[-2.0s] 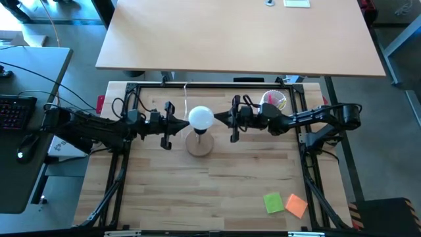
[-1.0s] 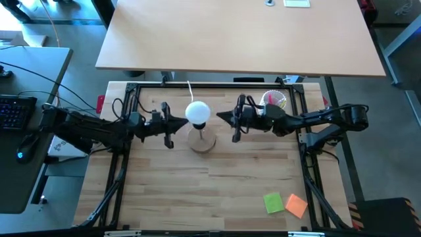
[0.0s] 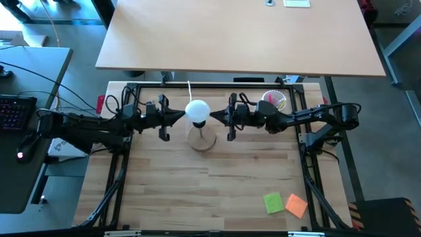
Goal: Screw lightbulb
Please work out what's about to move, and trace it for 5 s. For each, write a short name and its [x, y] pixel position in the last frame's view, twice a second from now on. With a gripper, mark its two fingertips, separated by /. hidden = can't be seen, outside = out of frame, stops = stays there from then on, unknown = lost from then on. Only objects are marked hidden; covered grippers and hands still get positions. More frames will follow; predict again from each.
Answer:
white light bulb: [197, 111] [198, 111] [198, 110] [198, 110] [199, 96] [198, 89] [195, 94] [194, 98] [195, 101] [196, 105] [198, 114]
lamp stand with round wooden base: [201, 136] [201, 135] [201, 134] [201, 134] [201, 126] [200, 121] [199, 122] [199, 125] [200, 129] [201, 133] [202, 140]
robot's left gripper: [186, 113]/[186, 113] [186, 118]/[186, 118] [185, 110]/[185, 110] [186, 108]/[186, 108] [188, 116]/[188, 116] [188, 119]/[188, 119] [190, 118]/[190, 119] [193, 111]/[197, 117] [195, 106]/[200, 113] [199, 113]/[202, 118] [203, 130]/[204, 136]
robot's right gripper: [210, 114]/[210, 114] [212, 104]/[212, 104] [212, 117]/[212, 117] [210, 115]/[210, 115] [208, 110]/[208, 110] [209, 106]/[209, 106] [209, 119]/[210, 117] [205, 118]/[207, 110] [204, 123]/[207, 115] [206, 126]/[208, 117] [215, 133]/[215, 123]

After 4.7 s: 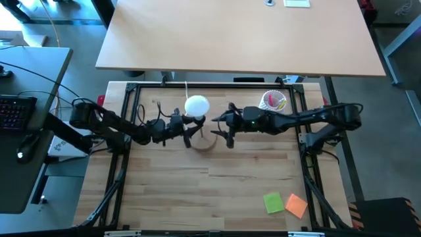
white light bulb: [197, 106] [198, 120] [199, 128] [199, 128] [199, 127] [199, 126] stops
lamp stand with round wooden base: [202, 134] [203, 144] stops
robot's left gripper: [201, 119]/[203, 125] [205, 134]/[206, 141] [203, 139]/[205, 149] [184, 128]/[188, 136] [183, 120]/[183, 121] [187, 122]/[187, 122] [189, 125]/[189, 125] [189, 126]/[189, 126] [188, 125]/[188, 125] [186, 123]/[186, 123] [188, 127]/[188, 127]
robot's right gripper: [210, 130]/[211, 120] [215, 134]/[216, 123] [217, 134]/[217, 124] [224, 119]/[225, 111] [226, 130]/[226, 129] [212, 130]/[212, 130] [211, 124]/[211, 124] [211, 118]/[211, 118] [213, 109]/[213, 108] [217, 128]/[217, 128] [211, 123]/[211, 123]

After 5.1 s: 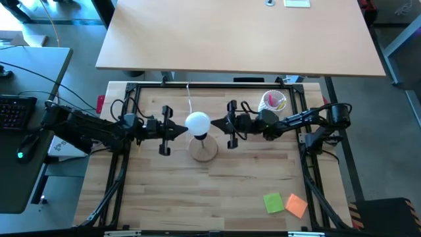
white light bulb: [198, 124] [201, 122] [201, 120] [201, 118] [201, 115] [201, 114] [200, 112] [200, 111] [201, 110] [199, 107] [194, 104]
lamp stand with round wooden base: [203, 146] [204, 145] [204, 143] [205, 142] [205, 140] [204, 138] [204, 136] [203, 136] [202, 134] [199, 130] [199, 129]
robot's left gripper: [188, 129]/[188, 129] [188, 129]/[188, 129] [189, 126]/[189, 126] [188, 113]/[188, 113] [191, 119]/[191, 119] [191, 127]/[191, 127] [188, 113]/[188, 113] [186, 100]/[186, 100] [191, 107]/[191, 107] [192, 116]/[192, 116] [188, 113]/[188, 113]
robot's right gripper: [211, 122]/[211, 122] [211, 111]/[211, 111] [216, 129]/[216, 128] [211, 127]/[211, 127] [211, 118]/[211, 118] [213, 106]/[213, 106] [219, 108]/[219, 108] [215, 113]/[215, 113] [213, 109]/[213, 109] [214, 100]/[214, 100] [213, 108]/[213, 108]

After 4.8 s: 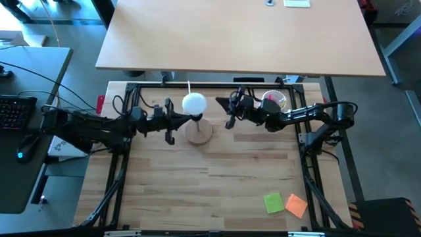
robot's left gripper: [192, 117]/[192, 117] [179, 99]/[179, 99] [184, 100]/[184, 100] [186, 108]/[186, 108] [177, 104]/[177, 104] [181, 98]/[181, 98] [186, 106]/[186, 106] [185, 109]/[185, 109] [180, 101]/[180, 101] [184, 97]/[184, 97] [187, 104]/[187, 104]
robot's right gripper: [216, 98]/[216, 98] [206, 112]/[206, 112] [206, 104]/[206, 103] [208, 93]/[208, 93] [209, 94]/[209, 94] [205, 106]/[205, 106] [206, 96]/[206, 96] [211, 89]/[211, 89] [219, 100]/[219, 100] [208, 104]/[208, 104] [206, 95]/[206, 95]

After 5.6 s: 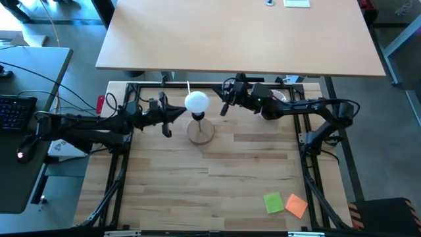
robot's left gripper: [187, 109]/[187, 109] [179, 102]/[179, 102] [187, 106]/[187, 106] [187, 113]/[187, 113] [183, 101]/[183, 101] [187, 111]/[187, 111] [180, 101]/[180, 101] [186, 107]/[186, 107] [185, 109]/[185, 109] [182, 100]/[182, 100] [187, 110]/[187, 110]
robot's right gripper: [211, 86]/[211, 86] [209, 106]/[209, 106] [209, 101]/[209, 101] [214, 89]/[214, 89] [211, 107]/[211, 107] [212, 92]/[212, 92] [211, 102]/[211, 102] [209, 98]/[209, 98] [212, 91]/[212, 91] [210, 100]/[210, 100] [208, 90]/[208, 90]

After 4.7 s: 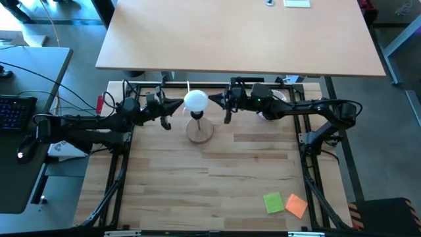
robot's left gripper: [184, 101]/[184, 101] [188, 113]/[188, 113] [180, 99]/[180, 99] [187, 108]/[187, 108] [186, 110]/[186, 110] [183, 100]/[183, 100] [186, 114]/[186, 114] [178, 99]/[178, 99] [184, 103]/[184, 103] [185, 114]/[185, 114] [177, 96]/[177, 96]
robot's right gripper: [208, 99]/[208, 99] [211, 83]/[211, 82] [214, 103]/[214, 103] [209, 97]/[209, 97] [212, 92]/[212, 92] [209, 104]/[209, 104] [210, 90]/[210, 90] [209, 104]/[209, 104] [206, 98]/[206, 98] [207, 93]/[207, 93] [200, 104]/[200, 104]

